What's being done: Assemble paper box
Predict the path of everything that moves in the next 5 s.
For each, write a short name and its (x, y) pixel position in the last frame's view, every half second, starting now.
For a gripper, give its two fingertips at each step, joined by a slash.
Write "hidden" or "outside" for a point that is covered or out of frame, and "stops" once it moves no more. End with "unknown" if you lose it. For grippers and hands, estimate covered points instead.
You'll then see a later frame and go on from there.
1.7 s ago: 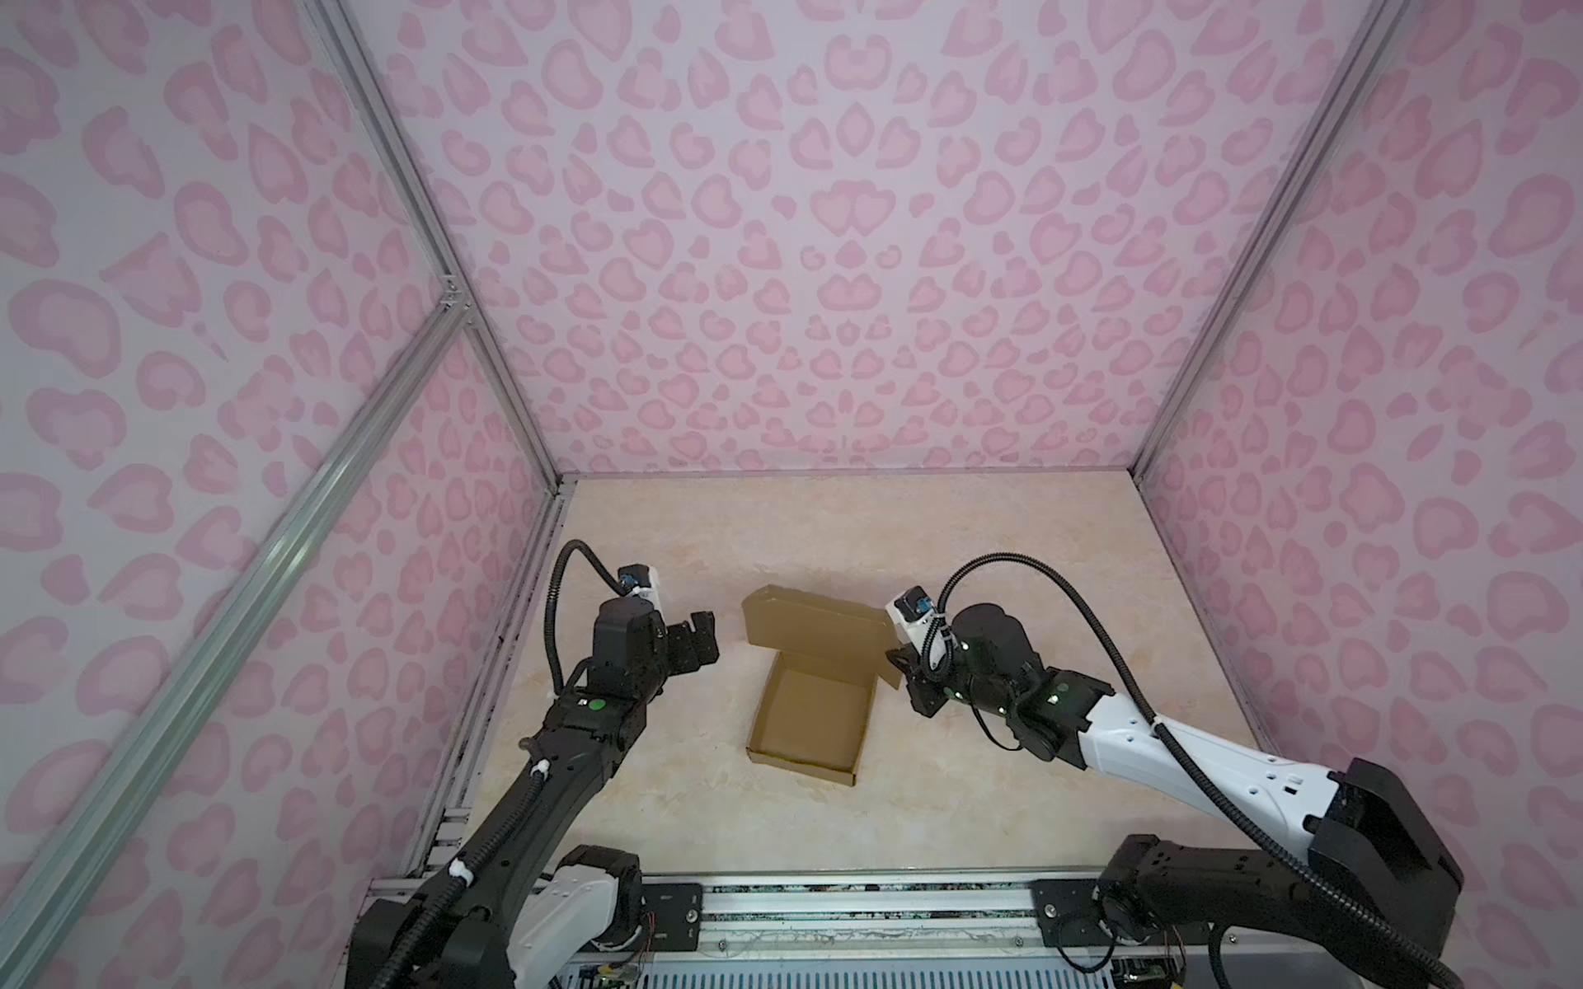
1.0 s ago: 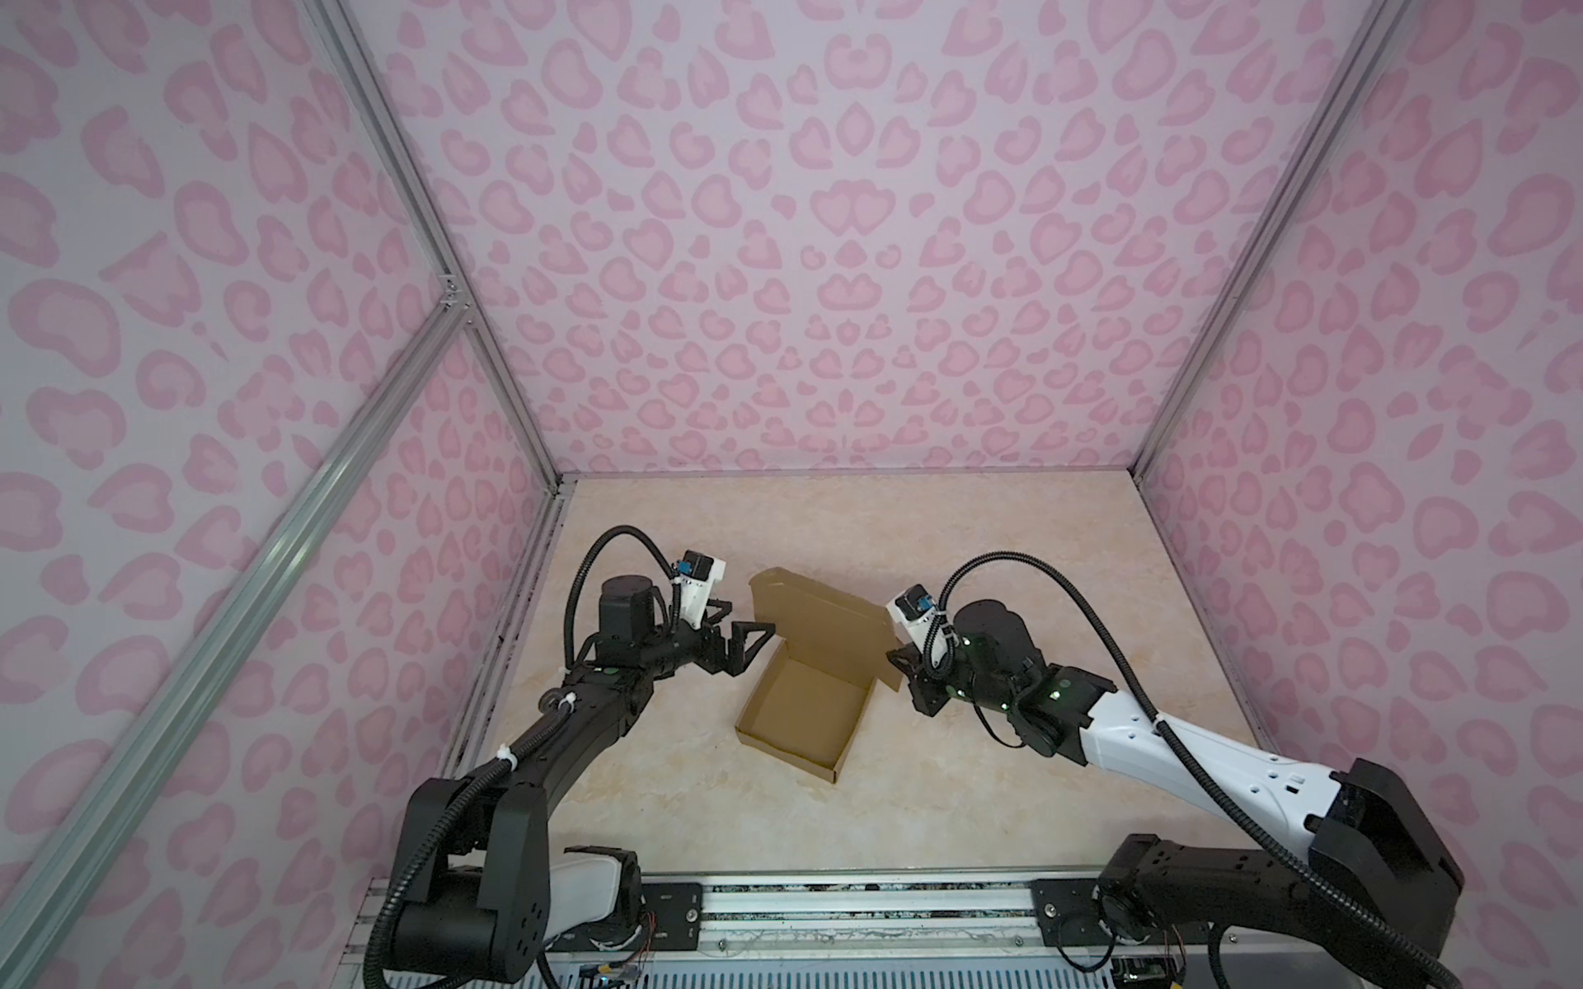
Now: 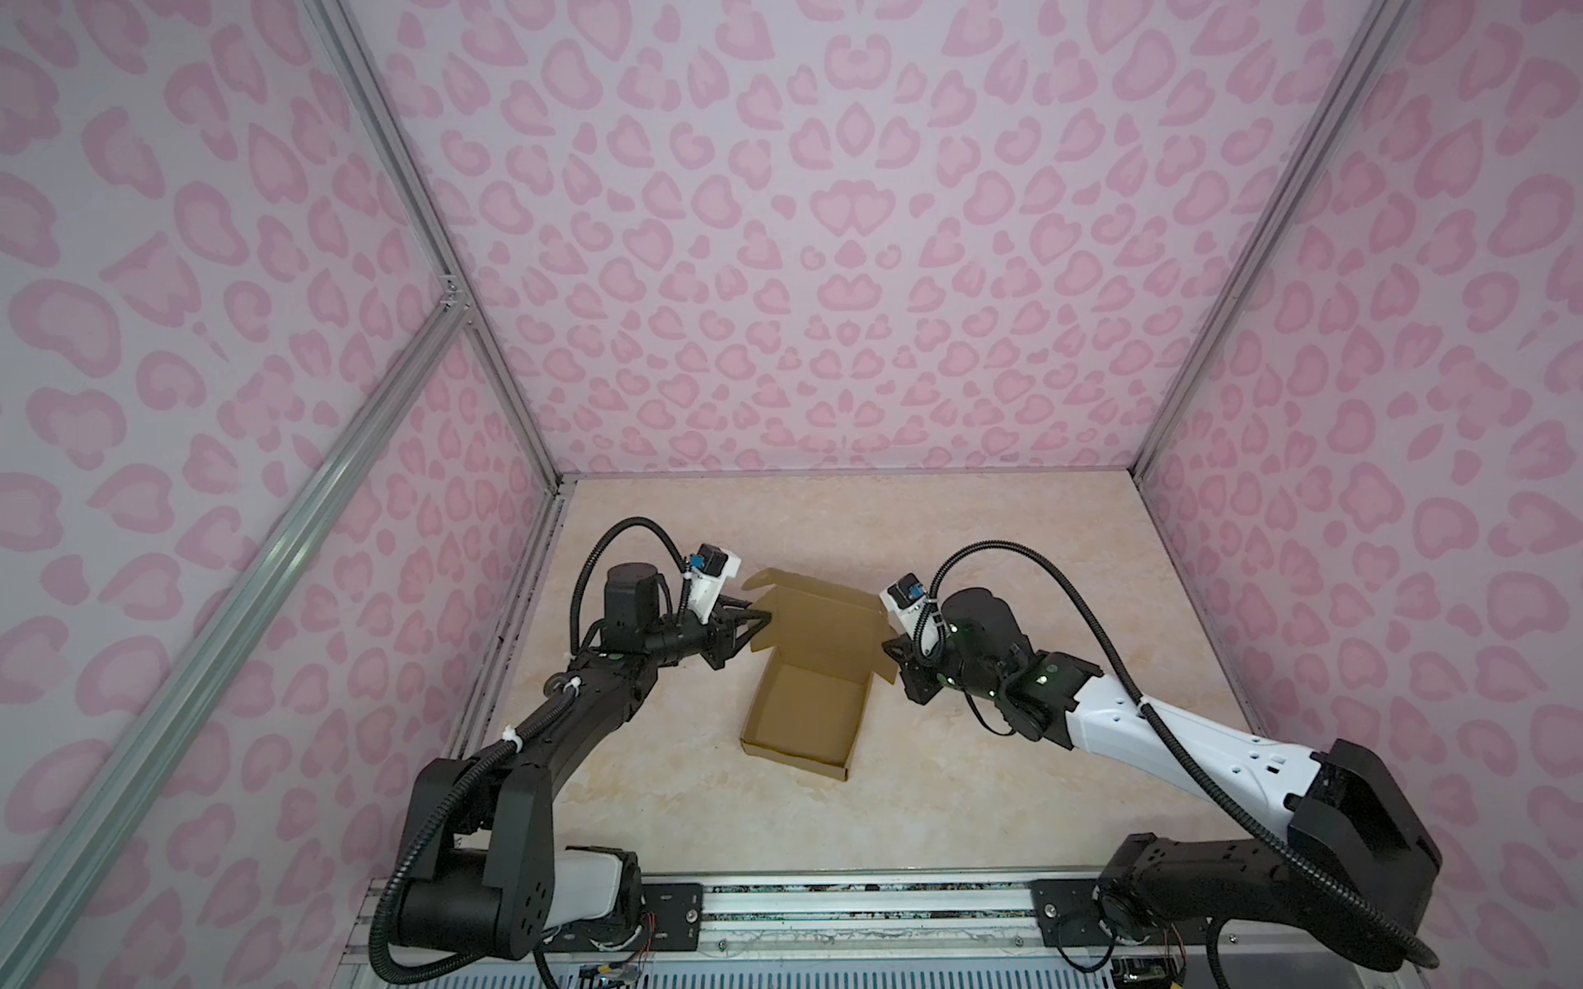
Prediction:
brown cardboard box: (814, 673) (822, 670) (816, 681) (805, 694) (799, 710) (801, 722) (801, 734) (799, 745) (795, 750) (789, 753) (784, 757)
robot's left gripper: (763, 610)/(772, 619) (770, 612)/(772, 614) (753, 629)/(755, 629) (738, 649)/(741, 649) (734, 662)/(738, 660) (740, 676)/(744, 675) (747, 695)/(751, 694) (746, 719)/(751, 718) (740, 736)/(745, 735) stops
robot's right gripper: (884, 646)/(884, 646) (883, 634)/(883, 634) (872, 639)/(873, 639) (857, 647)/(857, 647) (850, 659)/(850, 659) (852, 671)/(853, 671) (857, 685)/(858, 685) (857, 700)/(857, 700) (857, 715)/(857, 715) (844, 717)/(845, 717) (836, 721)/(839, 721)

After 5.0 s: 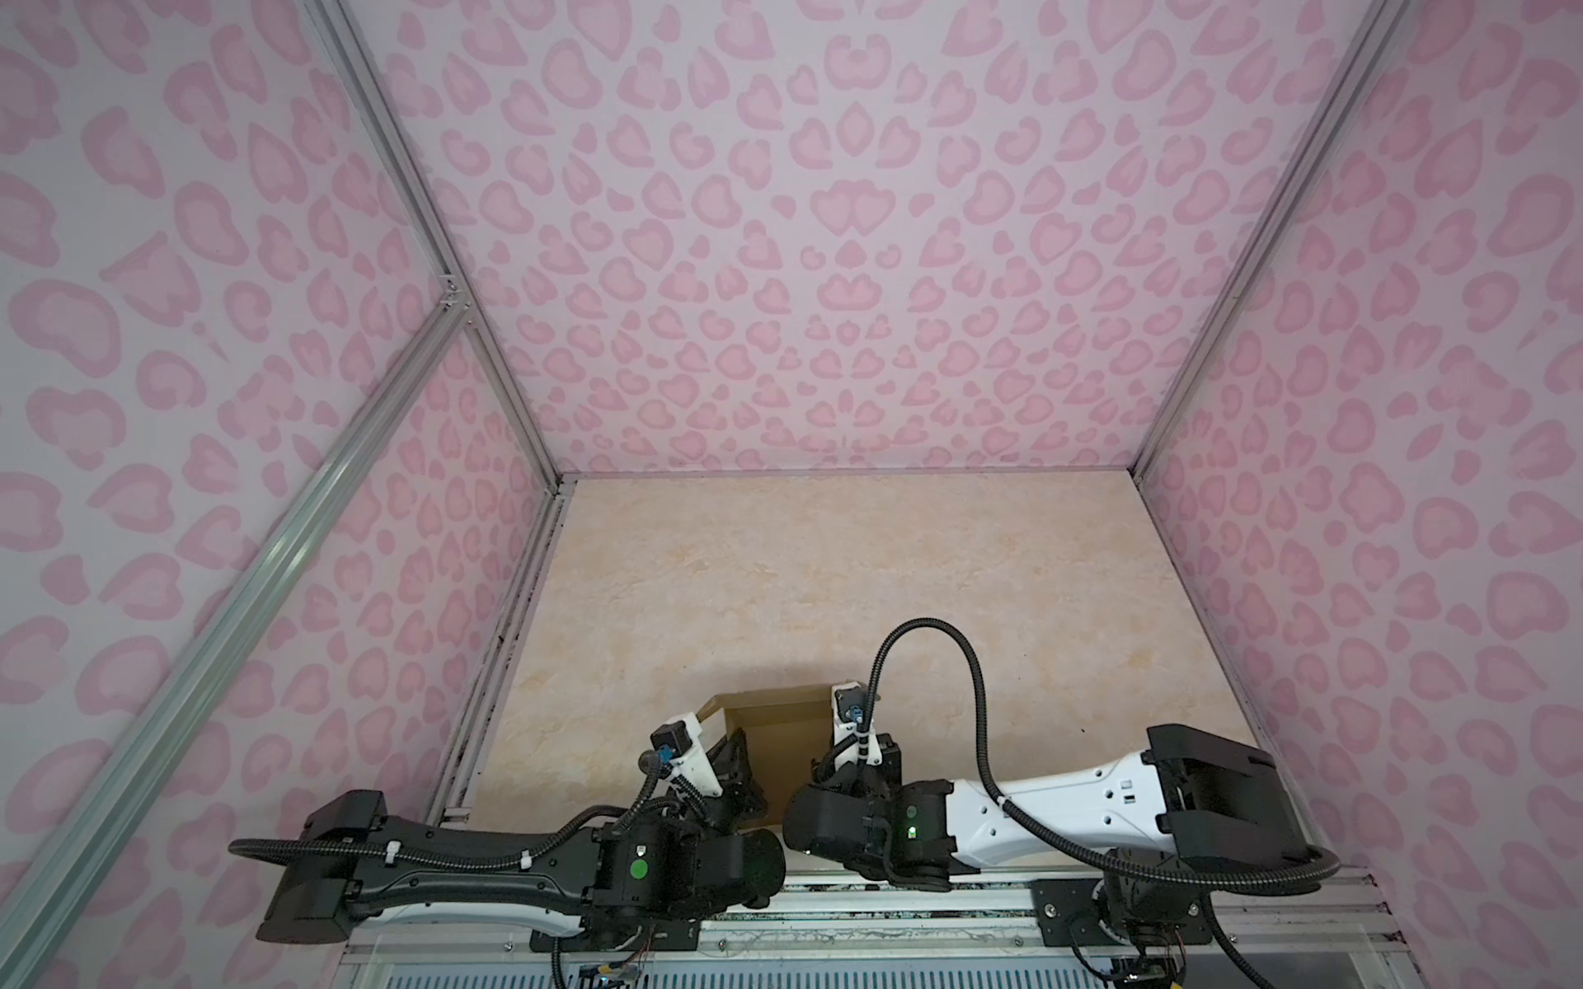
brown cardboard box: (784, 757) (784, 763) (784, 770) (780, 773) (777, 776) (767, 776) (759, 772) (754, 769) (756, 767) (758, 770) (790, 754)
robot's left gripper: (737, 733)/(744, 732) (734, 740)/(741, 738) (727, 741)/(745, 737) (721, 739)/(747, 734) (725, 742)/(750, 738) (728, 748)/(750, 744) (729, 750)/(747, 747) (721, 739)/(744, 736) (701, 742)/(731, 749) (702, 740)/(736, 751) (687, 722)/(731, 740)
robot's right gripper: (836, 721)/(839, 721) (835, 738)/(840, 736) (829, 747)/(846, 742) (830, 763)/(862, 751) (818, 765)/(850, 752) (802, 760)/(834, 748) (794, 752)/(827, 740) (817, 741)/(847, 730) (826, 755)/(851, 735) (818, 757)/(826, 749) (874, 708)/(874, 708)

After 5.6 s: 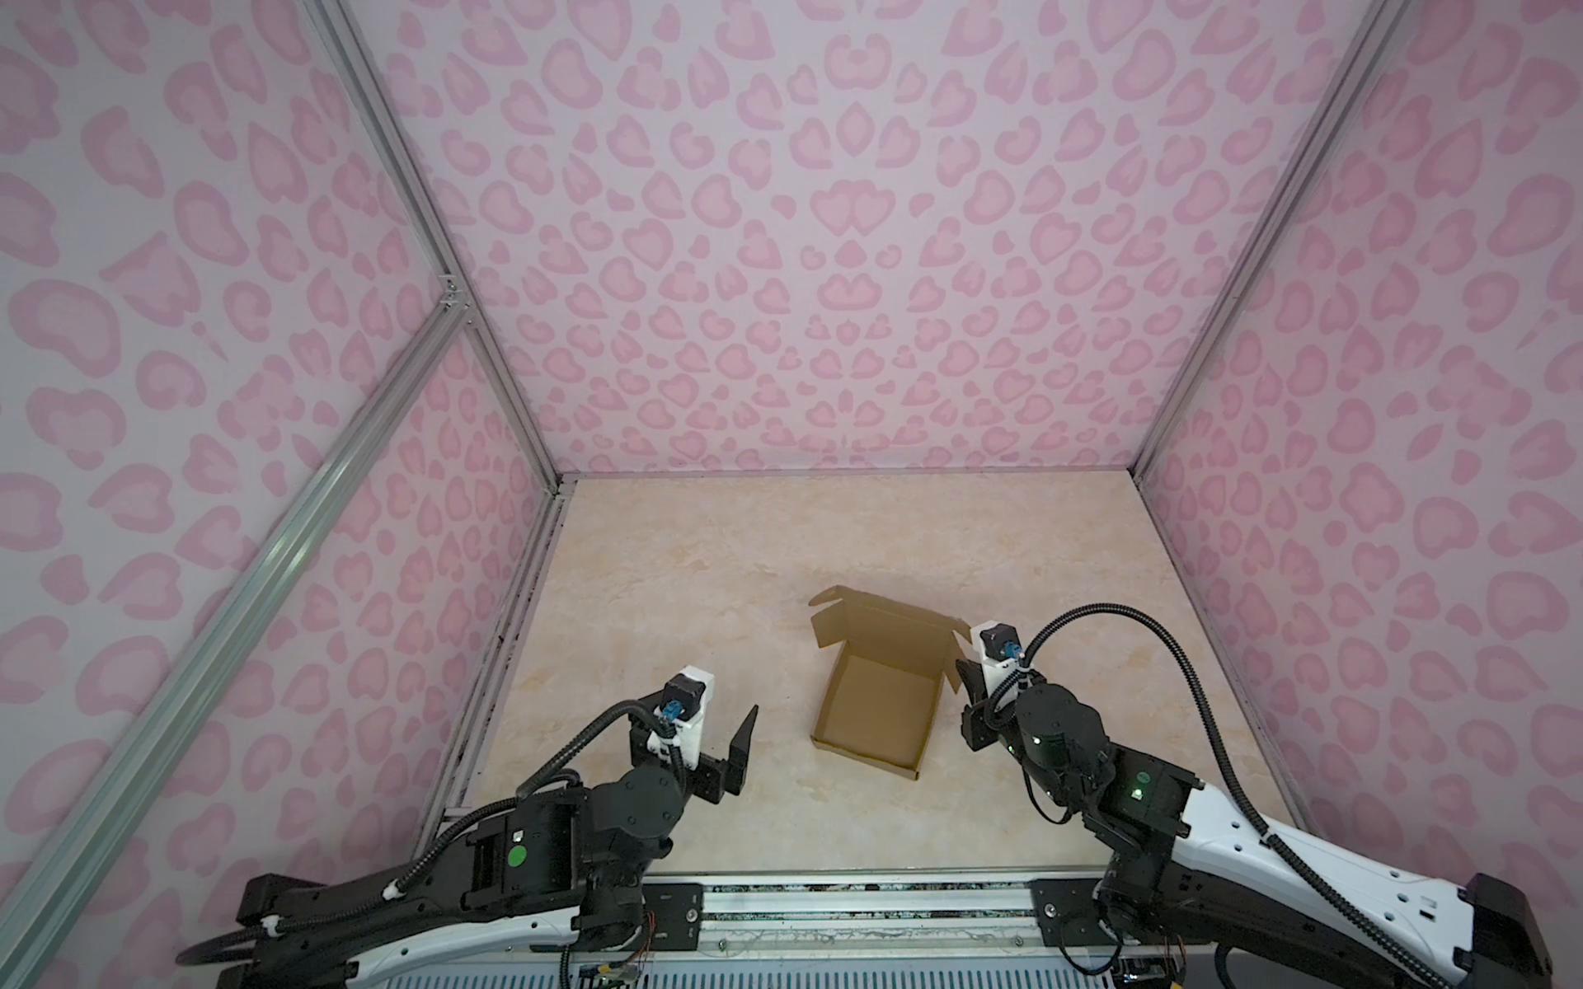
brown cardboard box: (886, 682) (890, 678) (888, 680) (887, 680) (883, 680) (882, 679) (877, 674) (872, 674) (866, 679) (861, 690) (851, 710)
robot's left gripper: (694, 680)/(757, 709) (769, 637)/(816, 666) (827, 631)/(846, 655) (809, 610)/(831, 635) (815, 605)/(832, 624) (820, 610)/(829, 620) (820, 612)/(822, 614) (819, 618)/(821, 619) (807, 630)/(809, 631) (804, 651)/(806, 651) (795, 678)/(797, 679)
robot's right gripper: (958, 664)/(958, 663) (965, 658)/(965, 658) (962, 660)/(962, 660) (958, 660)/(959, 660) (958, 660)/(958, 660) (957, 661)/(957, 661) (954, 657)/(955, 657) (949, 643)/(949, 643) (924, 642)/(924, 641) (909, 648)/(910, 648) (902, 671)/(902, 670)

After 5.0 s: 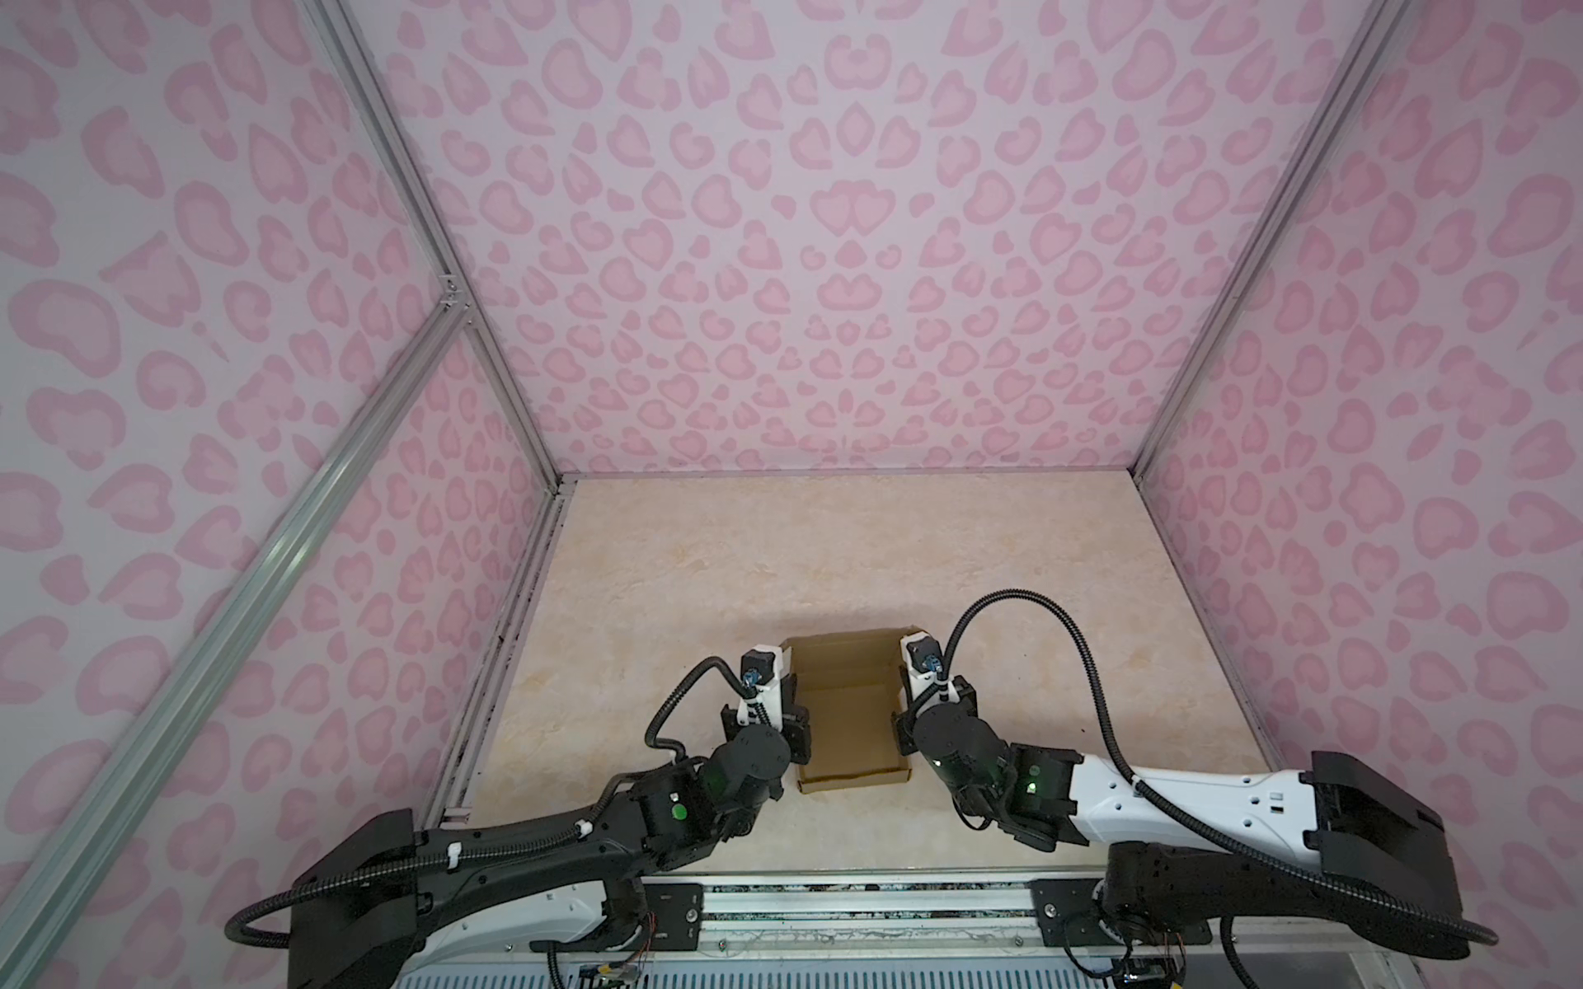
brown cardboard box: (851, 710) (848, 723) (849, 731) (850, 731) (846, 731) (841, 735) stops
robot's left gripper: (795, 678)/(797, 679) (798, 696)/(800, 696) (801, 722)/(803, 722) (804, 742)/(806, 742) (795, 746)/(807, 746) (783, 742)/(810, 743) (761, 738)/(814, 739) (762, 738)/(824, 746) (765, 725)/(828, 741) (738, 675)/(811, 695) (755, 676)/(823, 697)
robot's right gripper: (902, 671)/(902, 670) (895, 687)/(896, 687) (898, 709)/(899, 709) (904, 726)/(904, 726) (901, 729)/(901, 729) (893, 735)/(900, 732) (891, 740)/(920, 729) (912, 741)/(945, 729) (958, 727)/(989, 718) (953, 683)/(983, 674) (859, 688)/(885, 674)

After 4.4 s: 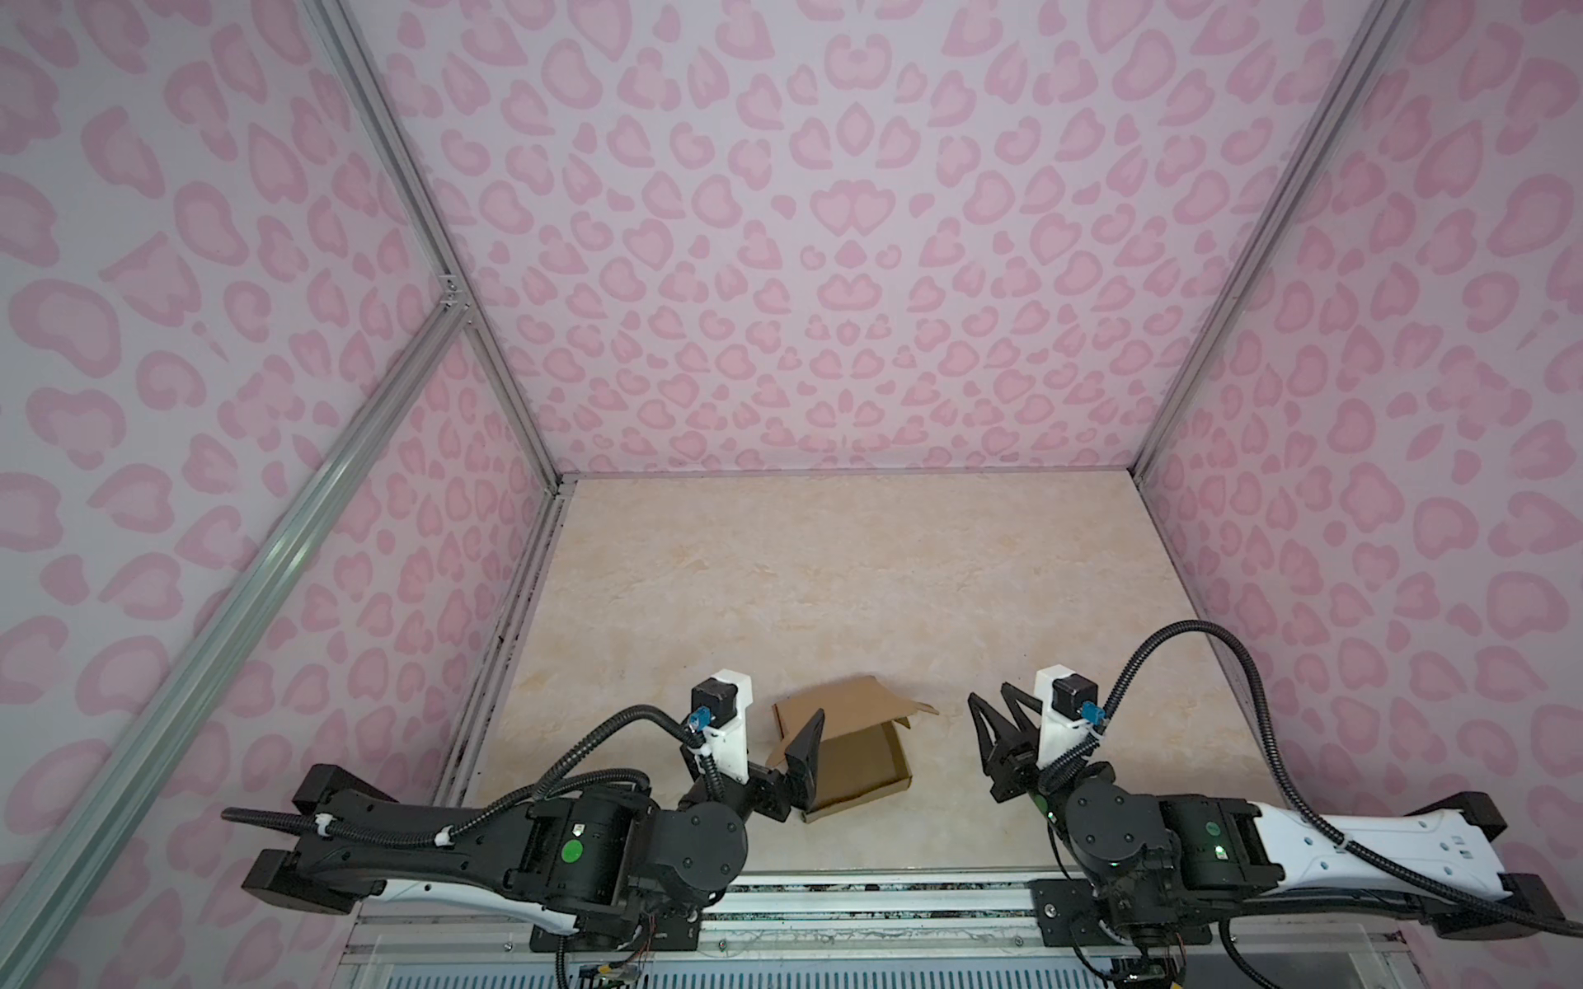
robot's left gripper: (753, 690)/(822, 712) (752, 668)/(822, 688) (769, 721)/(827, 742) (762, 760)/(816, 775) (755, 743)/(813, 757) (735, 728)/(792, 737) (734, 771)/(788, 776) stops
robot's right gripper: (970, 697)/(1000, 688) (866, 678)/(892, 665) (870, 731)/(894, 717) (879, 764)/(902, 752) (872, 760)/(895, 750) (908, 741)/(933, 732) (896, 760)/(919, 750) (886, 764)/(906, 755) (898, 759)/(913, 754) (902, 756)/(918, 751) (914, 745)/(927, 741)

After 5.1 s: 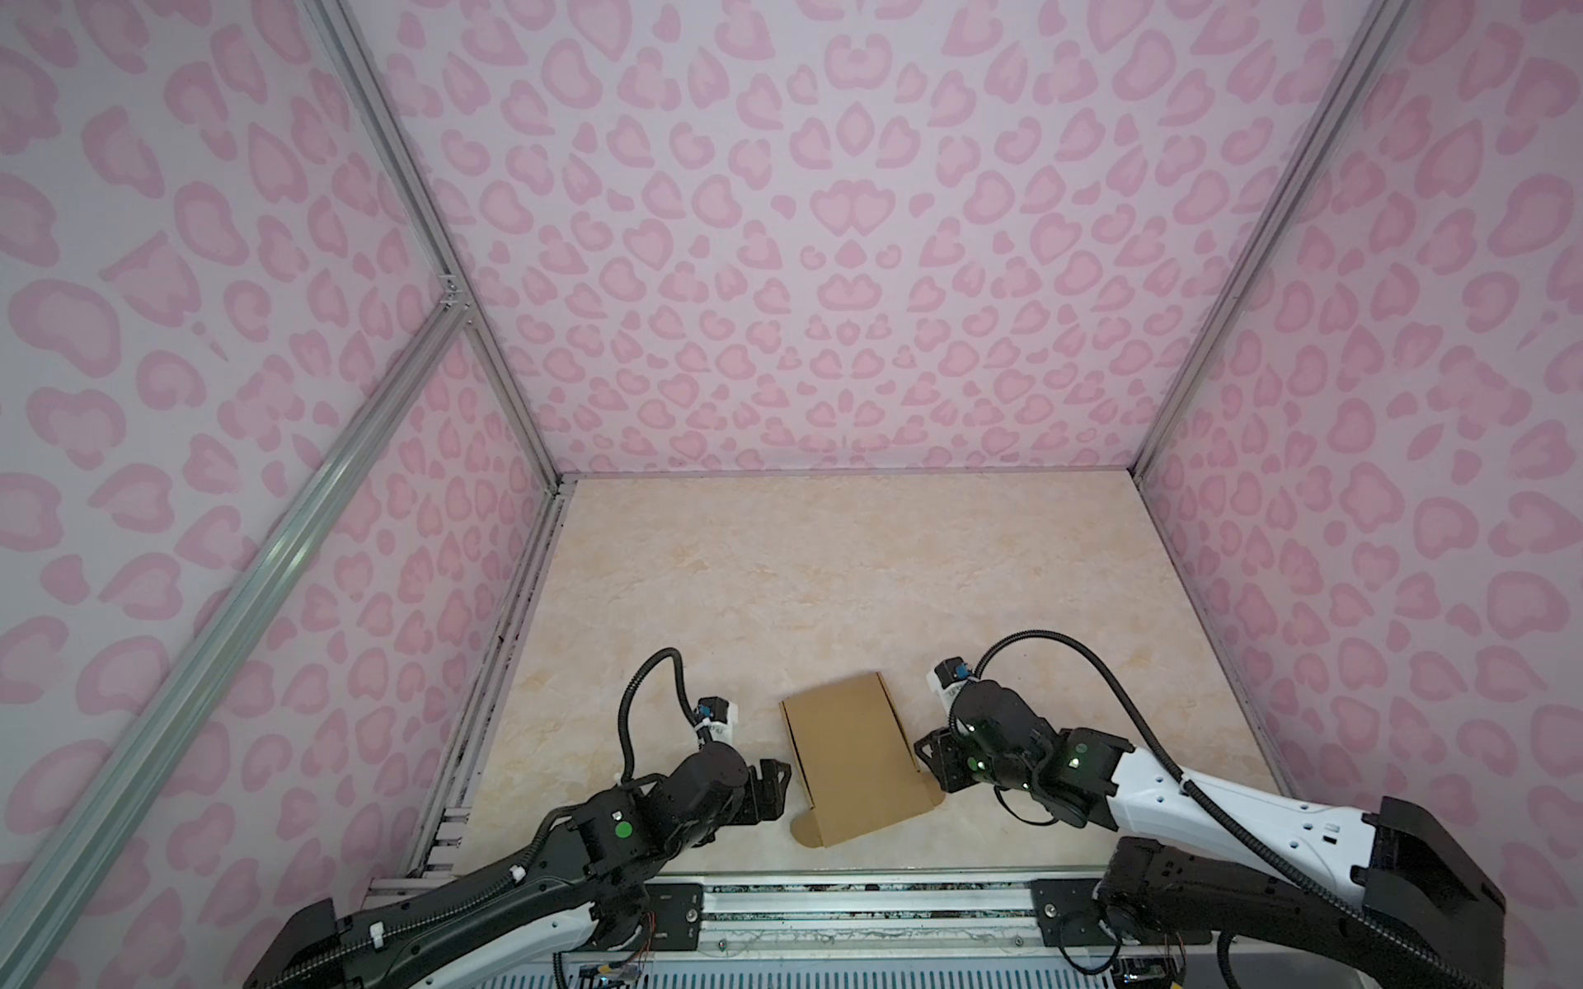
robot's left gripper: (735, 772)/(789, 770) (734, 773)/(789, 770) (733, 771)/(788, 768) (734, 772)/(787, 765) (743, 777)/(798, 767) (757, 768)/(808, 752) (773, 762)/(819, 742) (788, 764)/(833, 744) (793, 756)/(838, 736) (802, 749)/(839, 731) (809, 746)/(836, 732)

